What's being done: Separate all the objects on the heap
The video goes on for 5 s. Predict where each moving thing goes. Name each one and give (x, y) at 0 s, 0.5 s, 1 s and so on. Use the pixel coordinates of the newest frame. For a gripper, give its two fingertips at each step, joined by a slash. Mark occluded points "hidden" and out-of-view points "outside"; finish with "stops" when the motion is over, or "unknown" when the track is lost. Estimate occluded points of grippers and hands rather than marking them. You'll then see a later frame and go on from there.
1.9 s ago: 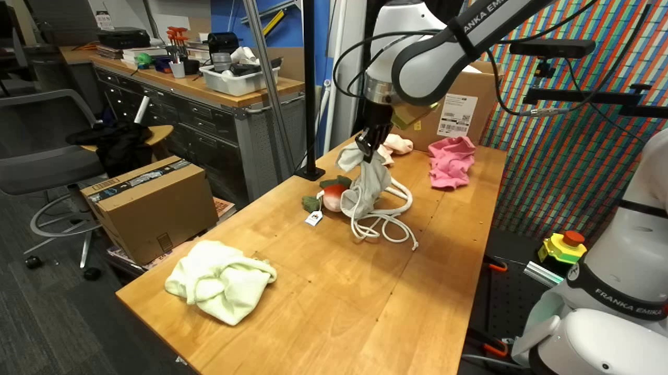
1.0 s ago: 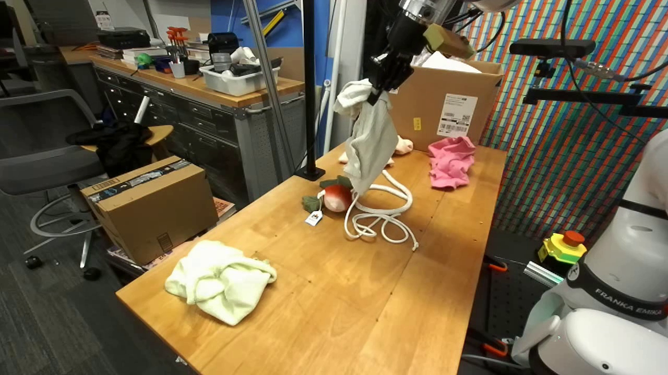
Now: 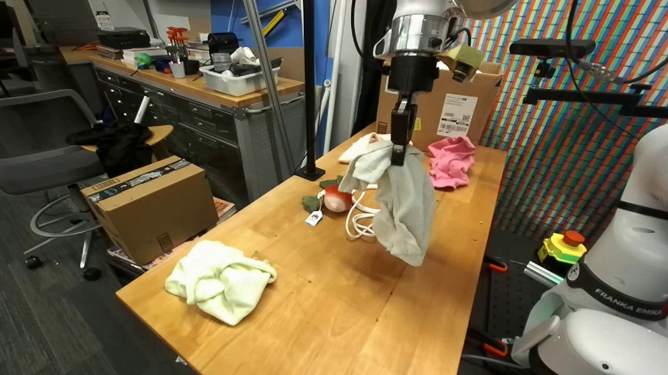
light grey cloth: (397, 196) (397, 237) (394, 274) (377, 302) (361, 325) (347, 347) stops
gripper: (399, 163)/(398, 165) (400, 201)/(400, 204) (397, 238)/(398, 241) (377, 255)/(377, 258) (367, 271)/(366, 276) (371, 270)/(370, 293) (366, 244)/(363, 276) (358, 218)/(349, 246) (351, 194)/(335, 218) (352, 181)/(333, 203) (347, 185)/(325, 204)

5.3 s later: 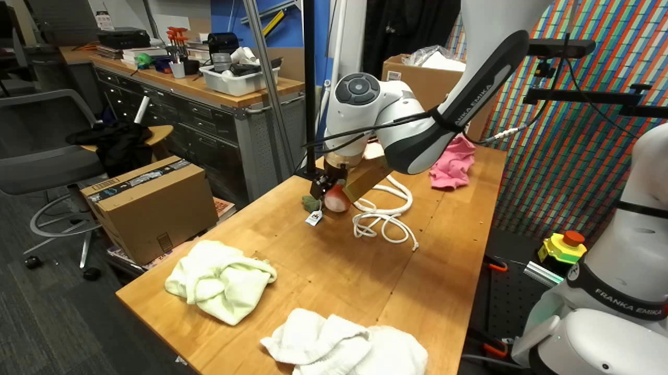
red plush radish with green leaves: (330, 197) (331, 195) (333, 193) (332, 193) (321, 199) (310, 206) (305, 207) (302, 207) (301, 208) (307, 206) (315, 205)
gripper: (344, 180)/(322, 198) (345, 183)/(323, 200) (345, 186)/(327, 199) (337, 189)/(331, 193) (326, 195)/(324, 196) (312, 204)/(310, 205) (304, 197)/(302, 198) (306, 199)/(298, 202) (315, 197)/(292, 206) (322, 188)/(294, 202) (351, 184)/(325, 200)

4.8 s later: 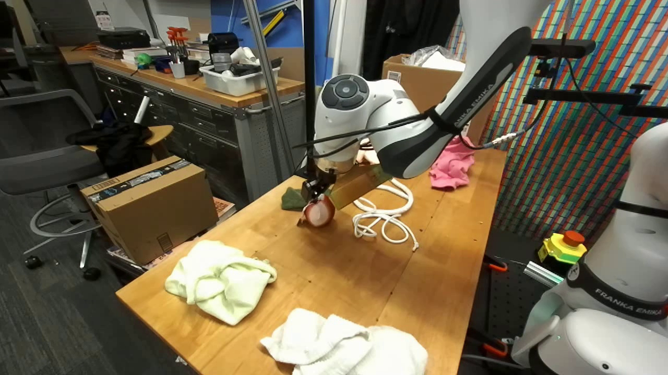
red plush radish with green leaves: (311, 205) (319, 205) (316, 210) (305, 217) stops
gripper: (341, 184)/(314, 200) (355, 186)/(329, 202) (344, 201)/(319, 218) (333, 219)/(305, 232) (322, 209)/(294, 219) (319, 202)/(291, 211) (329, 187)/(300, 198) (361, 182)/(333, 197) (384, 202)/(358, 217) (389, 211)/(363, 227) (392, 214)/(366, 230)

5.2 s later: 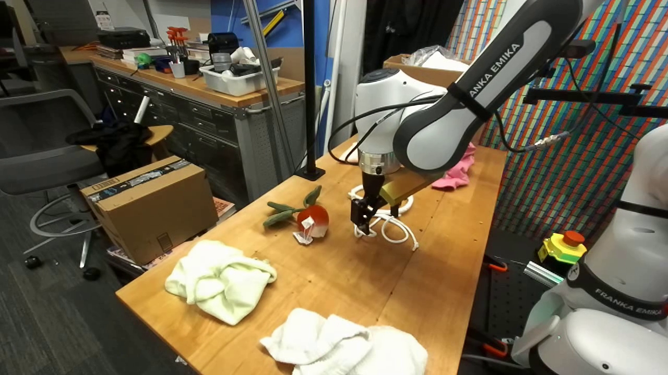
thin white tangled rope: (381, 224) (381, 224) (381, 224) (381, 224) (381, 224) (381, 224) (380, 224) (379, 223) (382, 222) (394, 224) (398, 233)
gripper: (393, 215)/(367, 231) (398, 215)/(372, 230) (405, 216)/(380, 229) (407, 219)/(384, 233) (402, 222)/(381, 236) (402, 223)/(381, 237) (398, 224)/(382, 234) (393, 227)/(390, 230) (394, 226)/(392, 228) (409, 227)/(408, 229) (413, 237)/(413, 239)

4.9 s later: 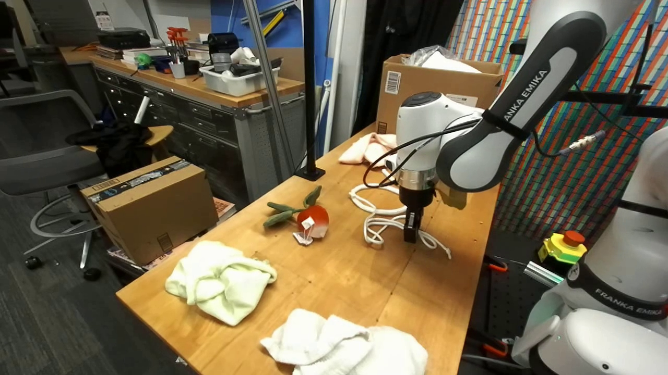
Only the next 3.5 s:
thin white tangled rope: (400, 231) (388, 250) (388, 259) (393, 259) (398, 256) (402, 254) stops
gripper: (414, 235)/(413, 238) (403, 252)/(404, 255) (408, 261)/(409, 265) (420, 254)/(421, 257) (430, 247)/(432, 254) (433, 233)/(441, 254) (428, 200)/(434, 224) (430, 152)/(428, 166)

